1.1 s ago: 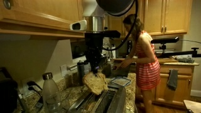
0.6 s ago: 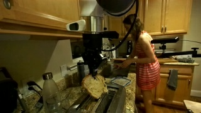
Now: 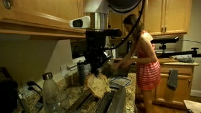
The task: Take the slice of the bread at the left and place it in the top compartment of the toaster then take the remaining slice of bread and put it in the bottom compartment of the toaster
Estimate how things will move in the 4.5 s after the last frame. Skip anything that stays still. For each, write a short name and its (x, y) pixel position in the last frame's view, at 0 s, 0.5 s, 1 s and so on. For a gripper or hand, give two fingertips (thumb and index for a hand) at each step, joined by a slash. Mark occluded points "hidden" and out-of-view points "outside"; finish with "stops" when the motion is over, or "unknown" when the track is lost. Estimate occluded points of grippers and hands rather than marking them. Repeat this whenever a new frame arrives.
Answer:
slice of bread: (97, 85) (104, 83) (112, 83) (111, 84) (105, 88) (104, 94) (104, 96) (105, 100) (106, 106) (106, 106)
human hand on the left: (113, 65)/(111, 68) (114, 66)/(112, 69) (114, 67)/(112, 70) (113, 69)/(111, 71) (111, 71)/(108, 73) outside outside outside (113, 67)/(111, 69) (114, 65)/(112, 68)
gripper: (94, 74)/(96, 74) (100, 71)/(101, 71) (108, 71)/(110, 72) (107, 72)/(109, 73) (100, 75)/(102, 76) (99, 83)/(101, 84) (99, 85)/(101, 85) (97, 84)/(104, 86) (93, 80)/(109, 85) (93, 76)/(110, 82)

